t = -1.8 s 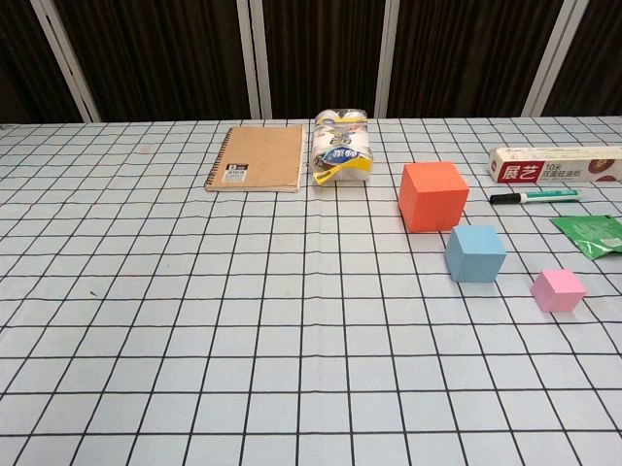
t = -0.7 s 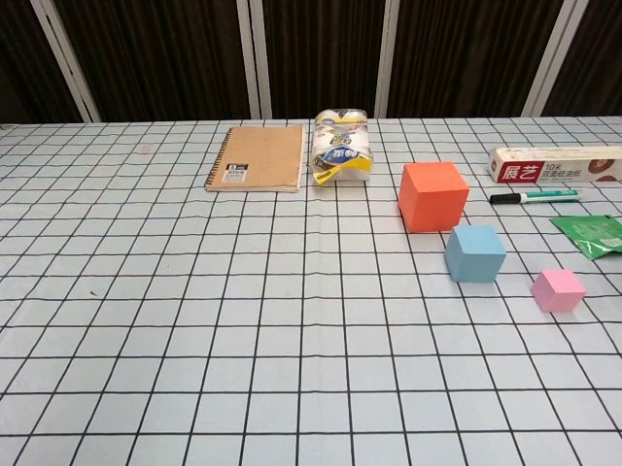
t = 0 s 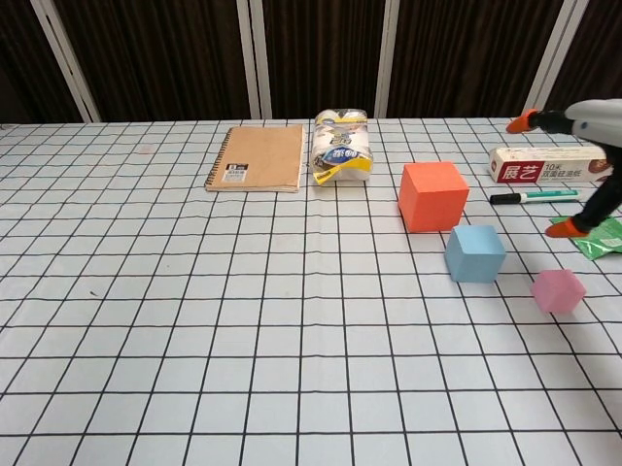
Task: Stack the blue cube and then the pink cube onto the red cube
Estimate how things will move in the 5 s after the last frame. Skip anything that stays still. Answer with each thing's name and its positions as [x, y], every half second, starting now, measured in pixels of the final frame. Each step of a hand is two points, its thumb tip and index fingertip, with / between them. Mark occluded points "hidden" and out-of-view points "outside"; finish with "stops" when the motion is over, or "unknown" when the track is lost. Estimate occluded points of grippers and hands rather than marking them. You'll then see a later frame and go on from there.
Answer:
blue cube: [475, 253] [475, 253] [475, 253] [475, 253] [475, 253] [474, 253] [478, 248] [473, 167] [440, 133] [412, 141] [418, 150]
robot hand with orange fingertips: [546, 232]/[507, 130] [514, 249]/[492, 182] [502, 261]/[485, 207] [494, 268]/[479, 219] [485, 268]/[475, 227] [478, 265]/[475, 229] [483, 258]/[481, 221] [478, 179]/[474, 140] [446, 143]/[439, 107] [418, 149]/[409, 116] [424, 157]/[415, 126]

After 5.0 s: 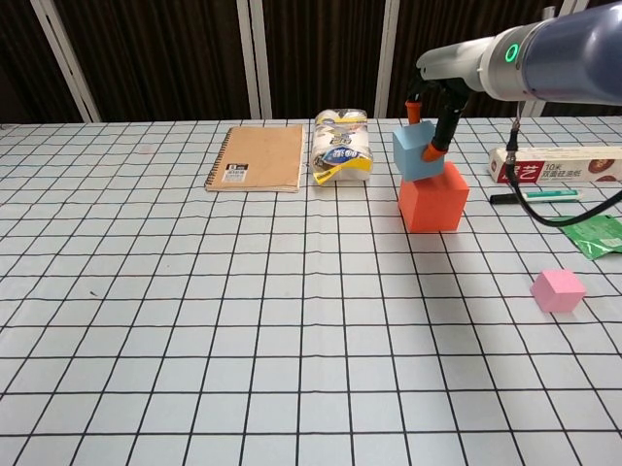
blue cube: [418, 150] [431, 151] [436, 154] stops
robot hand with orange fingertips: [424, 157]/[415, 126] [437, 157]/[429, 127] [442, 161]/[433, 130] [441, 163]/[432, 132] [441, 162]/[430, 132] [449, 162]/[428, 119] [499, 162]/[464, 94] [601, 190]/[565, 113] [615, 258]/[577, 188] [605, 312]/[565, 253] [592, 316]/[558, 268]

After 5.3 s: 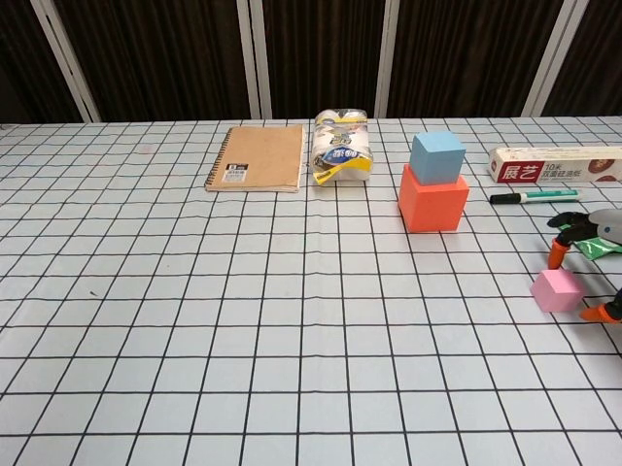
pink cube: [558, 290] [558, 290] [558, 290] [558, 288] [562, 266] [556, 137] [436, 121] [426, 118] [431, 126] [440, 120] [444, 126]
robot hand with orange fingertips: [581, 315]/[552, 272] [570, 310]/[548, 273] [564, 299]/[546, 272] [561, 296]/[548, 273] [565, 274]/[551, 249] [559, 142]/[548, 119] [434, 124]/[428, 105] [423, 120]/[418, 102] [428, 127]/[423, 111] [437, 121]/[431, 106] [441, 126]/[435, 111]

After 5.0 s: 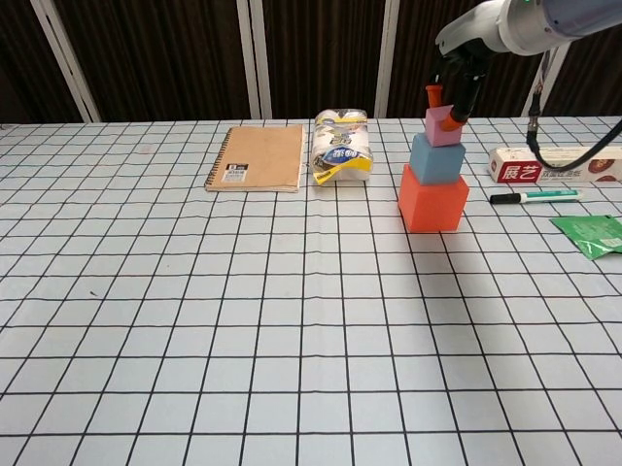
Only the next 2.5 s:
robot hand with orange fingertips: [441, 126]/[435, 111] [439, 127]/[430, 110] [453, 137]/[423, 92] [529, 143]/[484, 86] [605, 142]/[555, 70] outside

